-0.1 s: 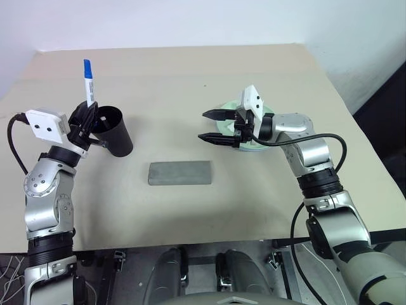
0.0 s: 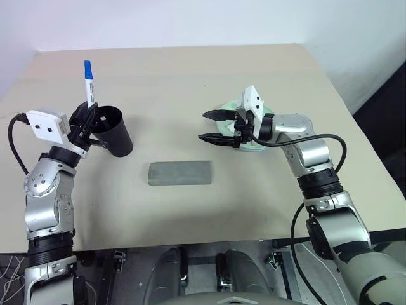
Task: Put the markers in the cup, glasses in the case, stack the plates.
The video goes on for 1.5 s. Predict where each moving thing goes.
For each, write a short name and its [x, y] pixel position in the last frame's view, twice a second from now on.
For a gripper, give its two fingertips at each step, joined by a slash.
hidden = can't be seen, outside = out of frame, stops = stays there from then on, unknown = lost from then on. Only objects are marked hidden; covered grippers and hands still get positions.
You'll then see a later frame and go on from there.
left gripper: [86, 102]/[96, 102] [83, 101]/[102, 105] [80, 101]/[108, 109] [74, 102]/[108, 113]

